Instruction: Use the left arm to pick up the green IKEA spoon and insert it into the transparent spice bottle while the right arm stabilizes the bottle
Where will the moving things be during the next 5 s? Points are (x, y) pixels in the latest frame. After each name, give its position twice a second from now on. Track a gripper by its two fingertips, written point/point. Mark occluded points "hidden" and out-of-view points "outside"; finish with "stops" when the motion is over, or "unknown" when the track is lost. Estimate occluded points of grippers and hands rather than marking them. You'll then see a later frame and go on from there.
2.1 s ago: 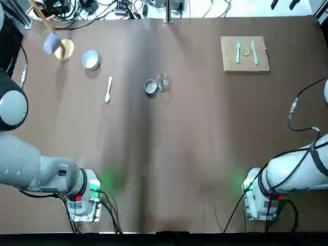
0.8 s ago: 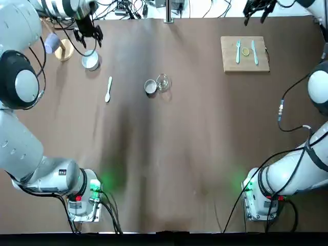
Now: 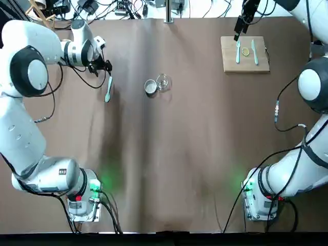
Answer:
pale green plastic spoon: (109, 90) (109, 90) (109, 90) (109, 89) (109, 86) (109, 78) (113, 73) (117, 70) (121, 67) (128, 63) (140, 56)
left gripper: (97, 76)/(111, 75) (103, 80)/(114, 79) (107, 81)/(115, 80) (109, 80)/(112, 80) (109, 77)/(112, 76) (109, 67)/(113, 67) (113, 62)/(116, 62) (119, 59)/(122, 59) (125, 56)/(128, 56) (133, 50)/(136, 51) (144, 43)/(147, 42)
right gripper: (235, 40)/(244, 33) (220, 50)/(225, 48) (203, 55)/(209, 64) (186, 63)/(191, 74) (179, 71)/(184, 85) (175, 73)/(178, 87) (172, 74)/(174, 88) (169, 74)/(170, 89) (166, 75)/(166, 90) (162, 76)/(163, 90) (162, 77)/(163, 91)

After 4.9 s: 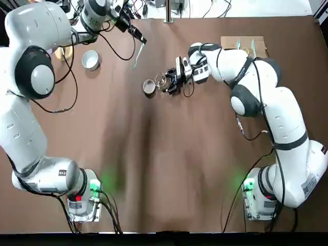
pale green plastic spoon: (139, 55) (150, 57) (159, 57) (164, 58) (163, 64) (162, 70) (163, 72) (165, 74) stops
left gripper: (143, 43)/(146, 42) (153, 44)/(155, 42) (160, 46)/(161, 43) (164, 49)/(165, 46) (163, 55)/(164, 52) (161, 61)/(162, 56) (160, 64)/(162, 56) (159, 66)/(162, 56) (151, 61)/(154, 53) (138, 52)/(140, 48) (124, 40)/(126, 37)

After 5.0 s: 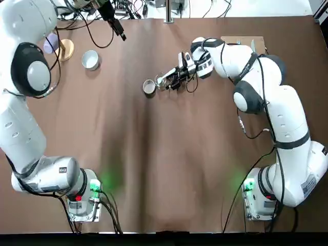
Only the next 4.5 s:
left gripper: (124, 40)/(126, 37) (109, 29)/(97, 24) outside outside outside outside outside outside outside outside
right gripper: (165, 76)/(167, 89) (171, 78)/(174, 88) (188, 67)/(191, 74) (209, 45)/(211, 50) (215, 37)/(218, 41) (219, 31)/(224, 33) (223, 24)/(230, 26) (231, 15)/(242, 15) (258, 4)/(274, 3) (267, 8)/(285, 7)

